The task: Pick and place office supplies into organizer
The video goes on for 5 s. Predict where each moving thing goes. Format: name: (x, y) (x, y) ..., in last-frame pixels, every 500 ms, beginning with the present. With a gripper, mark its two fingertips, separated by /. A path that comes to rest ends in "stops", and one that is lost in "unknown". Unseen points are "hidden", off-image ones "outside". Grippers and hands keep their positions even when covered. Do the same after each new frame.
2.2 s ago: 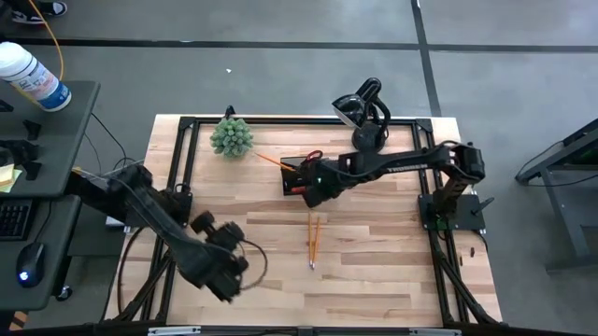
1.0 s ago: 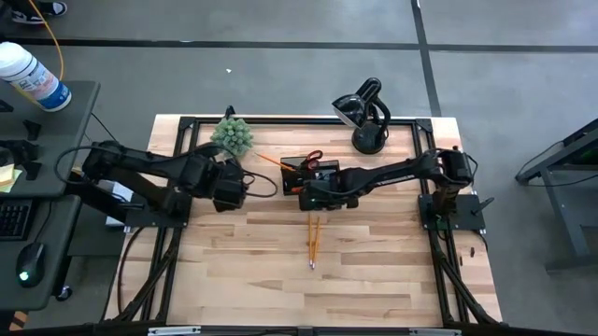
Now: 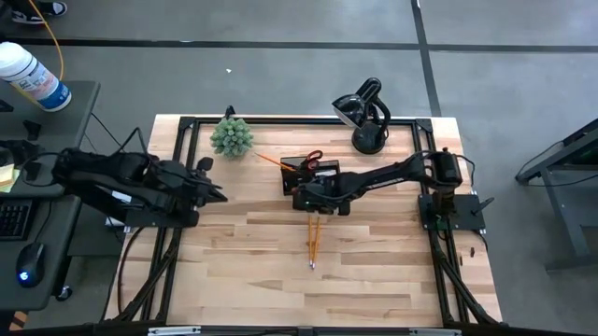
robot's left gripper: (227, 200)/(227, 200) (238, 207)/(237, 207) stops
robot's right gripper: (309, 209)/(315, 209) (315, 210)/(321, 210) (309, 230)/(315, 230) (311, 260)/(318, 259) (313, 255)/(320, 254) (313, 252)/(320, 251) (314, 252)/(321, 251) (314, 252)/(321, 251) (314, 261)/(321, 260) (311, 266)/(316, 265) (311, 268)/(316, 267)

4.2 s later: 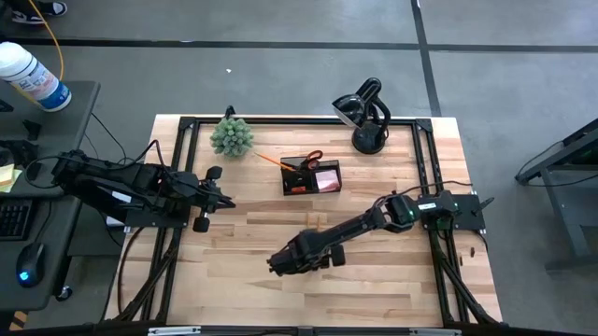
orange pencil: (310, 239) (305, 240) (299, 241) (293, 242) stops
robot's right gripper: (314, 263)/(320, 262) (311, 267)/(315, 266) (313, 269)/(315, 268) (316, 267)/(317, 267) (318, 265)/(318, 265) (315, 267)/(318, 267) (315, 272)/(321, 271) (313, 271)/(317, 270) (311, 272)/(315, 271) stops

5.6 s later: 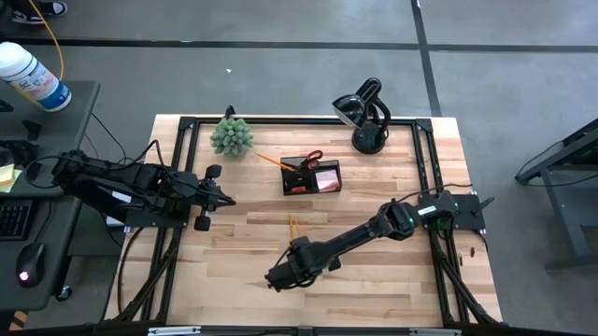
orange pencil: (293, 242) (293, 242) (293, 242) (293, 242) (293, 242) (293, 242) (303, 241) (313, 240) (323, 238) (333, 236) (333, 236)
orange pencil: (300, 243) (298, 230) (294, 217) (297, 210) (298, 209) (299, 211) hidden hidden hidden (275, 206) (275, 206)
robot's left gripper: (236, 204)/(236, 204) (236, 203)/(235, 203) (236, 203)/(235, 203) (236, 202)/(236, 203) (236, 202)/(236, 203) (240, 208)/(240, 208) (260, 226)/(260, 226) (258, 235)/(258, 236) (252, 239)/(252, 240) (250, 240)/(250, 240) (255, 238)/(255, 238)
robot's right gripper: (308, 269)/(308, 269) (307, 255)/(307, 255) (304, 241)/(304, 241) (308, 226)/(308, 226) (308, 220)/(308, 220) (307, 221)/(307, 221) (304, 222)/(304, 222) (308, 226)/(308, 226) (316, 223)/(316, 223) (331, 227)/(331, 227) (347, 252)/(347, 252)

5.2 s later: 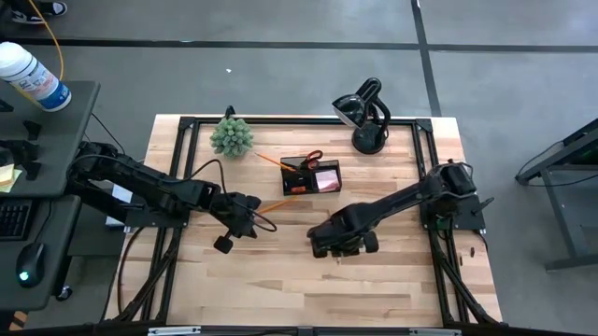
robot's right gripper: (340, 256)/(344, 256) (325, 267)/(331, 266) (326, 275)/(327, 275) (332, 266)/(337, 266) (332, 260)/(336, 259) (332, 262)/(336, 261) (336, 261)/(340, 260) (337, 266)/(342, 265) (336, 265)/(341, 264) (336, 263)/(341, 262) (335, 258)/(340, 257)

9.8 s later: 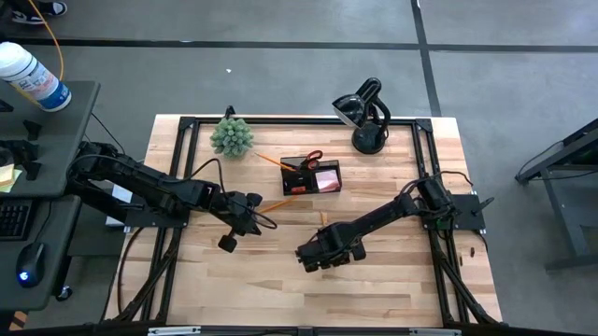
orange pencil: (327, 238) (327, 238) (326, 238) (325, 238) (317, 236) (305, 225) (299, 206) (289, 183) (282, 162) (274, 161) (268, 158)
robot's left gripper: (260, 235)/(260, 235) (260, 234)/(260, 235) (260, 234)/(260, 235) (260, 234)/(260, 234) (260, 233)/(260, 234) (266, 230)/(265, 230) (279, 225)/(279, 226) (281, 184)/(281, 184) (274, 174)/(274, 175) (276, 168)/(271, 175) (276, 162)/(273, 168)
robot's right gripper: (329, 265)/(335, 264) (329, 267)/(335, 266) (332, 267)/(333, 267) (332, 265)/(332, 265) (328, 267)/(328, 267) (320, 260)/(320, 260) (313, 238)/(313, 238) (304, 213)/(304, 213) (295, 191)/(295, 191) (286, 188)/(286, 188) (281, 186)/(281, 186)

